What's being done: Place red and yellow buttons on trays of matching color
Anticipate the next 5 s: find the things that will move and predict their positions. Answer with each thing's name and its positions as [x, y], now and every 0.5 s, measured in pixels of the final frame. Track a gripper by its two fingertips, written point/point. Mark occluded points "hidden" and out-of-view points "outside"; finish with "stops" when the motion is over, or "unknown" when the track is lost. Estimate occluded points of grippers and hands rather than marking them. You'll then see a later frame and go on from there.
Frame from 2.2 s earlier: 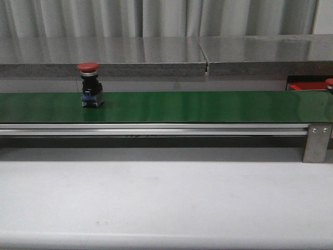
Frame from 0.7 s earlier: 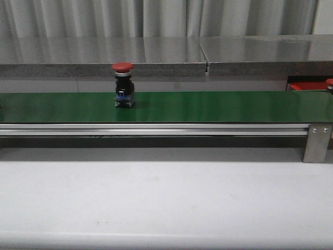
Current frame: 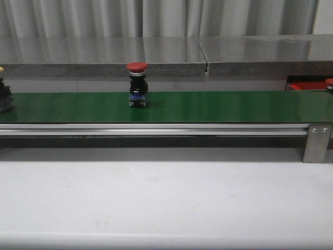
red push button: [138, 85] [149, 85] [160, 84] [171, 84] [182, 84] [193, 84] [198, 79] [229, 68] [302, 52] hidden hidden
yellow push button: [3, 91] [10, 90] [19, 90] [29, 89] [40, 89] [51, 89] [62, 89] [74, 89] [85, 89] [96, 89] [107, 89]
robot's right gripper: outside [291, 9]/[319, 17] [261, 26]/[285, 31] [201, 52]/[224, 49] [184, 62]/[207, 58] [180, 71]/[203, 67] [186, 69]/[200, 66] [194, 36]/[208, 34] [295, 12]/[312, 12] outside outside

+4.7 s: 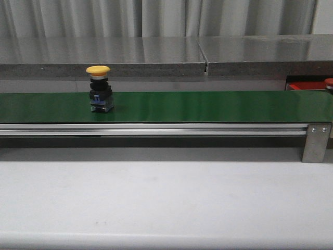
yellow push button: [100, 89] [111, 89] [123, 89] [134, 89] [145, 89] [156, 89] [168, 89] [180, 89] [192, 88] [205, 88] [218, 84]
robot's right gripper: outside outside outside outside outside outside outside outside [231, 7]/[254, 13] [216, 65]/[236, 66] [214, 77]/[234, 77]

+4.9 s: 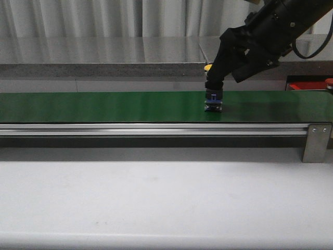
yellow push button: [214, 88] [231, 69] [247, 50] [281, 34] hidden hidden hidden hidden hidden hidden hidden
robot's right gripper: [215, 75]/[234, 75] [218, 79]/[229, 79] [228, 39]/[240, 39] [283, 19]/[297, 20] outside outside outside outside outside outside outside

